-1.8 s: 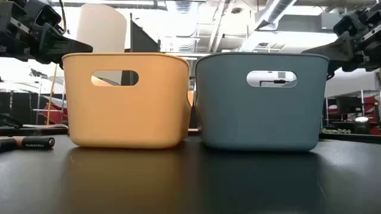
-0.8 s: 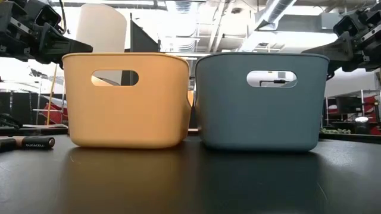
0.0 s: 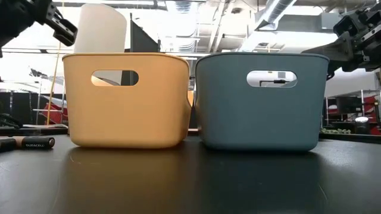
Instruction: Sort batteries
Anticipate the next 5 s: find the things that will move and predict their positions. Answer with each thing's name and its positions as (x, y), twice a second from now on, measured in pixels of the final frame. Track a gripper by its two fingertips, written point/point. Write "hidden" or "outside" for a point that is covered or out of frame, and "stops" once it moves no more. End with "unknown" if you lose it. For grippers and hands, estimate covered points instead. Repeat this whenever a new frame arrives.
left gripper: (70, 43)/(75, 35) (64, 58)/(74, 49) (58, 49)/(65, 43) outside outside outside outside outside outside outside outside
right gripper: (302, 53)/(304, 52) (301, 53)/(303, 52) (299, 51)/(302, 49) (300, 48)/(302, 46) (300, 46)/(303, 43) stops

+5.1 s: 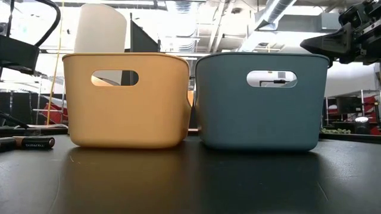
black and copper battery: hidden (1, 103) (55, 62) (98, 29) hidden hidden hidden hidden hidden hidden hidden
left gripper: outside outside outside (105, 51)/(111, 46) (105, 72)/(121, 72) (113, 52)/(123, 47) (117, 26)/(119, 17) (110, 12)/(111, 3) (106, 10)/(107, 3) (102, 9)/(103, 4) (100, 8)/(101, 4)
right gripper: (300, 45)/(303, 42) (300, 45)/(303, 42) (300, 44)/(303, 42) (301, 38)/(304, 36) (301, 33)/(304, 30) (304, 24)/(308, 21) (315, 25)/(311, 18) (326, 34)/(313, 21) outside outside outside

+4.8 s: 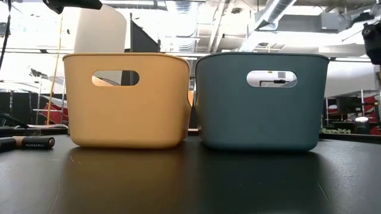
left gripper: (100, 8)/(101, 4) (100, 8)/(101, 4) (99, 8)/(101, 4) (99, 8)/(101, 5) (99, 8)/(101, 5) (99, 8)/(101, 5) (99, 8)/(101, 5) (99, 8)/(101, 5) (96, 13)/(95, 5) (92, 17)/(89, 6) (90, 19)/(85, 7)
right gripper: outside outside outside outside outside outside outside (302, 23)/(298, 20) (264, 39)/(261, 35) (249, 48)/(246, 42) outside

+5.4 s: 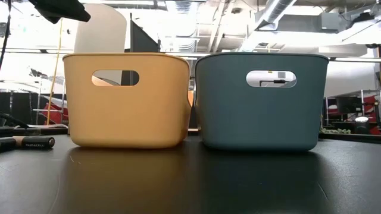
left gripper: (89, 20)/(84, 8) (89, 20)/(84, 8) (89, 20)/(84, 8) (89, 20)/(84, 8) (89, 20)/(84, 8) (86, 20)/(81, 9) (84, 20)/(78, 9) stops
right gripper: outside outside outside outside outside outside (259, 43)/(257, 38) (304, 19)/(301, 16) outside outside outside

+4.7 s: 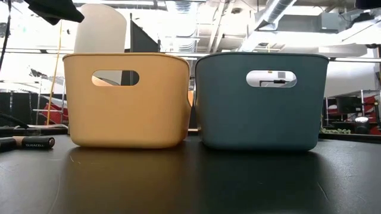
black and red battery: hidden hidden hidden hidden (379, 170) (358, 151) (312, 91) (263, 36) (227, 32) (225, 46) hidden
left gripper: (82, 20)/(76, 9) (82, 20)/(76, 9) (82, 20)/(76, 9) (82, 20)/(76, 9) (82, 20)/(76, 9) (82, 21)/(75, 9) (79, 25)/(72, 9) (58, 47)/(58, 35) (17, 95)/(32, 96) (1, 130)/(16, 124) (0, 127)/(7, 122)
right gripper: outside outside outside outside outside (360, 159)/(349, 148) (305, 100)/(297, 91) (254, 42)/(251, 36) (223, 37)/(221, 33) (219, 51)/(220, 48) (218, 51)/(223, 49)

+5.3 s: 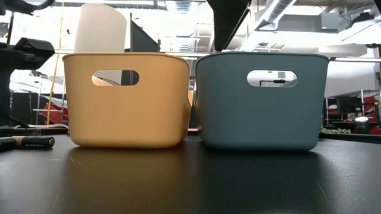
black and copper battery: (3, 144) (3, 145) (3, 146) (1, 146) (22, 103) (57, 32) hidden hidden hidden hidden hidden
left gripper: (0, 126)/(4, 122) (0, 136)/(7, 131) (0, 146)/(10, 140) (0, 147)/(2, 142) (21, 106)/(24, 101) (57, 37)/(63, 32) (97, 44)/(108, 43) (45, 52)/(70, 56) (21, 97)/(46, 99) (17, 126)/(41, 126) (14, 142)/(38, 140)
right gripper: (218, 51)/(223, 48) (218, 50)/(224, 48) (218, 49)/(224, 47) (218, 49)/(223, 47) (218, 46)/(223, 45) (218, 42)/(223, 41) (221, 35)/(226, 35) (227, 29)/(231, 29) (226, 28)/(230, 27) stops

